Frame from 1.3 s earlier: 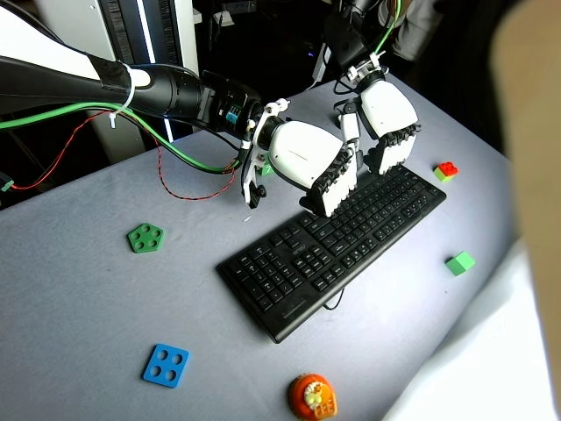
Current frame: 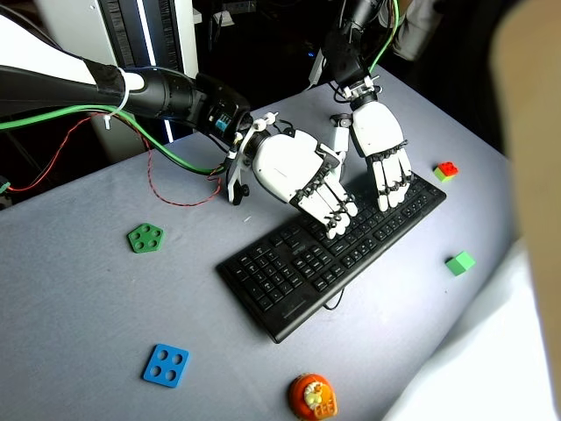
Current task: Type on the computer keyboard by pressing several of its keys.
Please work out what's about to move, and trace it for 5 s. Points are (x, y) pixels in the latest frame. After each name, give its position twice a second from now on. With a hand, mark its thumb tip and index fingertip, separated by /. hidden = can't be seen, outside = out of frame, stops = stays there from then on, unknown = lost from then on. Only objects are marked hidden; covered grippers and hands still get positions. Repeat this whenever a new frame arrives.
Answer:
left white robot hand: (338, 165)/(353, 212) (350, 160)/(360, 210) (355, 159)/(354, 208) (354, 159)/(347, 203) (355, 160)/(347, 203) (356, 160)/(353, 206) (354, 161)/(363, 210) (354, 163)/(357, 209) (356, 164)/(358, 210) (353, 169)/(353, 218) (345, 176)/(345, 229)
right white robot hand: (337, 177)/(384, 209) (337, 177)/(384, 209) (343, 175)/(380, 206) (342, 175)/(380, 206) (343, 175)/(379, 205) (344, 175)/(379, 205) (345, 175)/(383, 205) (352, 177)/(393, 202) (356, 178)/(401, 197) (350, 178)/(397, 198) (353, 185)/(404, 201)

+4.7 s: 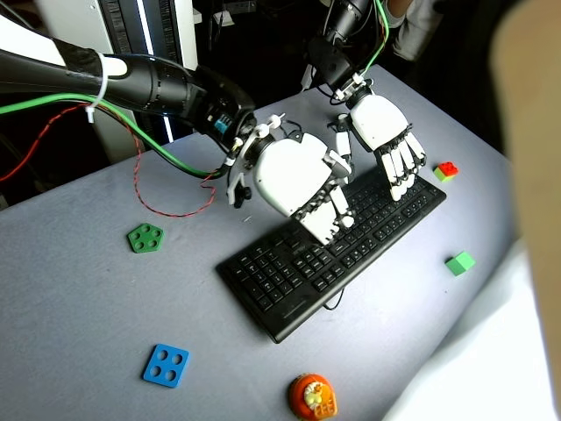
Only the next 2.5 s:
left white robot hand: (349, 173)/(349, 224) (343, 179)/(342, 232) (335, 178)/(335, 232) (330, 179)/(330, 234) (328, 180)/(328, 235) (329, 179)/(323, 226)
right white robot hand: (347, 180)/(396, 199) (358, 188)/(409, 202) (360, 187)/(407, 205) (360, 188)/(411, 205) (353, 182)/(404, 203) (340, 167)/(380, 191)

